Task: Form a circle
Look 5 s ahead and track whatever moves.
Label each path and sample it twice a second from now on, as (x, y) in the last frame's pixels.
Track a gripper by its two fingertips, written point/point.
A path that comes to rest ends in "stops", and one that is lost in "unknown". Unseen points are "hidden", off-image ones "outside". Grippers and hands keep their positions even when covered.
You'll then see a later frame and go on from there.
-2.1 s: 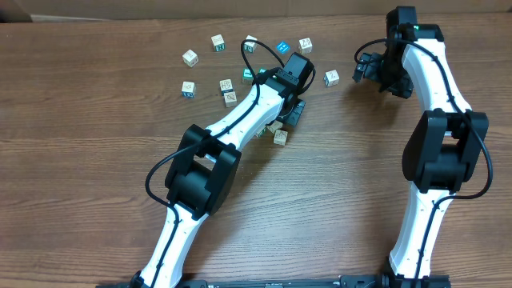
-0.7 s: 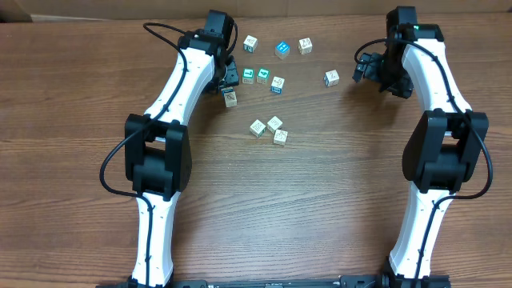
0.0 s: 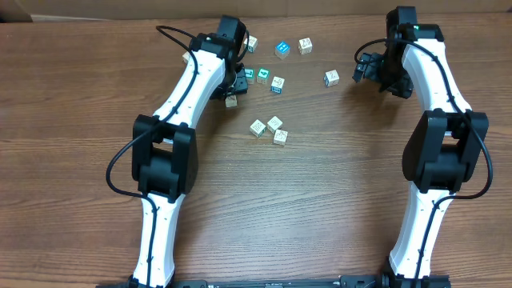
cream wooden letter block: (230, 99) (231, 99) (231, 99) (230, 103) (222, 117) (217, 134) (219, 144) (223, 148) (222, 134) (235, 146) (249, 155)
robot's left gripper: (220, 95)/(237, 91) (222, 100)/(235, 98) (223, 99)/(236, 97) (224, 102)/(233, 101) (214, 114)/(222, 113) (214, 134)/(222, 134) (211, 143)/(219, 143) (219, 146)/(227, 147) (218, 131)/(226, 132) (228, 143)/(236, 144) (250, 156)/(256, 158)

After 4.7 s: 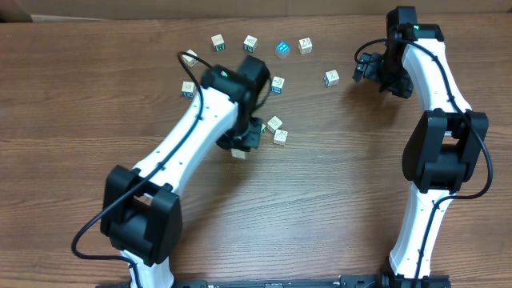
cream wooden letter block: (240, 150) (255, 158) stops
robot's left gripper: (239, 149)/(246, 150) (252, 155)/(258, 156) stops

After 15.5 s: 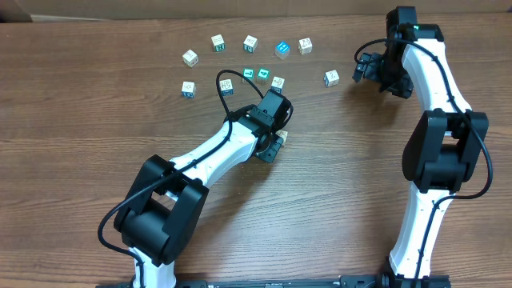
robot's left gripper: (257, 143)/(265, 147) (254, 142)/(267, 149) (264, 111)/(273, 116) (287, 123)/(287, 123) (296, 131)/(296, 132) (295, 140)/(295, 140) (291, 144)/(291, 144) (290, 142)/(290, 142) (287, 142)/(288, 142) (287, 142)/(288, 142) (289, 137)/(289, 137)

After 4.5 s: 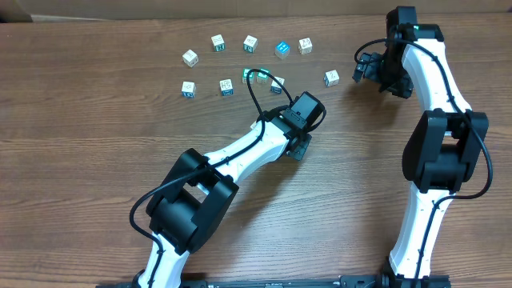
robot's left gripper: (287, 142)/(288, 142) (289, 137)/(289, 137) (283, 129)/(283, 129) (248, 119)/(249, 119) (235, 122)/(235, 122) (233, 127)/(235, 127) (227, 128)/(239, 130) (226, 127)/(241, 129) (224, 126)/(243, 130) (227, 127)/(255, 135) (228, 127)/(256, 134)

